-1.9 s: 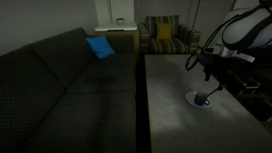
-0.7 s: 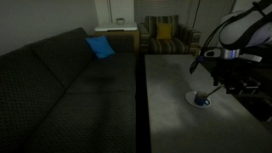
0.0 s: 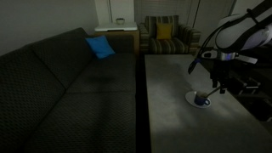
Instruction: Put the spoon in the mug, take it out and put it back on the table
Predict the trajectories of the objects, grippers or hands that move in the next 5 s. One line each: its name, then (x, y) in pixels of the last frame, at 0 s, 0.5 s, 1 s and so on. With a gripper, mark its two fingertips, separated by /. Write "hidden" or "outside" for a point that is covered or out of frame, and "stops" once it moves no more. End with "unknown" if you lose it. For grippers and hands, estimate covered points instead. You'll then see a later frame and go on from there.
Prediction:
metal spoon: (210, 94) (209, 94) (207, 93) (207, 92) (207, 90) (207, 89) (209, 87) (210, 86) (209, 90) (208, 97) (210, 105)
gripper: (215, 88)/(222, 94) (216, 89)/(218, 91) (215, 89)/(217, 90) (216, 89)/(217, 90) (218, 87)/(219, 88) (213, 84)/(214, 86) (215, 80)/(216, 82) (222, 76)/(224, 78) (219, 80)/(221, 81) (216, 89)/(219, 91) (218, 97)/(221, 99)

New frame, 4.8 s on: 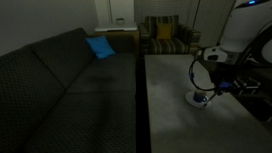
metal spoon: (209, 101) (210, 107) (210, 108) (207, 109) (203, 112) (204, 113) (204, 114) (206, 115) (210, 118) (213, 122) (217, 124)
gripper: (217, 92)/(219, 95) (218, 100)/(221, 102) (218, 100)/(220, 102) (215, 101)/(217, 102) (212, 107)/(214, 109) (214, 113)/(217, 115) (217, 116)/(219, 118) (218, 118)/(219, 120) (222, 119)/(224, 121) (222, 120)/(226, 122) (222, 119)/(232, 126)

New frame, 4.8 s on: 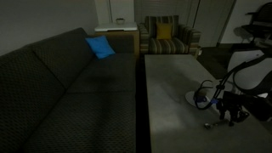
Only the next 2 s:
gripper: (222, 119)/(231, 126) (219, 115)/(233, 125) (214, 102)/(229, 112) (214, 93)/(227, 104) (215, 88)/(226, 97)

